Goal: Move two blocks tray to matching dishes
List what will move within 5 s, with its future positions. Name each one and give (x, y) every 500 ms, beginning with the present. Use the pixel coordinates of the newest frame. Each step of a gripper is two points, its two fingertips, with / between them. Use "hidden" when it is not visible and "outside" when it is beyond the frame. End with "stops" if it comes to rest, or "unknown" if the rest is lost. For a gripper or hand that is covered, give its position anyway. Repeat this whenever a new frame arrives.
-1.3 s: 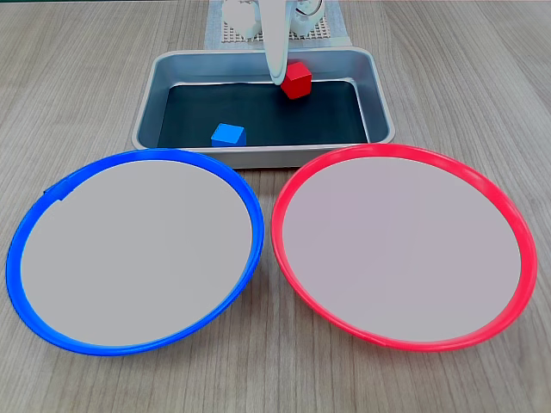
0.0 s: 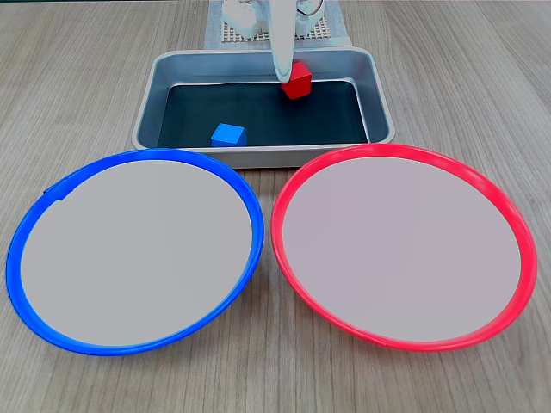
red cube: (296, 80) (296, 80) (297, 80) (314, 80) (368, 143) (397, 243) (400, 260) stops
blue cube: (228, 140) (228, 140) (228, 140) (228, 140) (228, 140) (228, 140) (228, 140) (228, 140) (255, 98) (266, 81) (266, 81)
white robot gripper: (283, 83)/(287, 82) (277, 65)/(308, 56) (277, 67)/(322, 54) (298, 85)/(340, 77) (345, 150)/(391, 149) (337, 153)/(367, 153) (230, 112)/(273, 117) (208, 139)/(257, 145) (205, 135)/(243, 138) (228, 92)/(270, 88) (242, 71)/(289, 62)

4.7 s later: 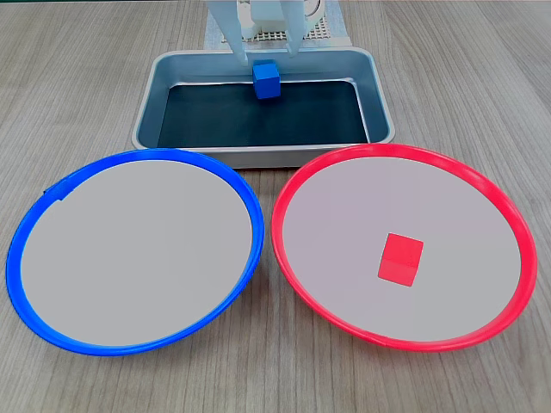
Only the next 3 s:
blue cube: (266, 81) (266, 81) (222, 128) (184, 173) (172, 210) (161, 248) (152, 278)
white robot gripper: (244, 65)/(292, 56) (241, 75)/(288, 65) (198, 126)/(245, 127) (172, 161)/(215, 170) (207, 134)/(236, 139) (243, 106)/(258, 108) (271, 83)/(275, 83)

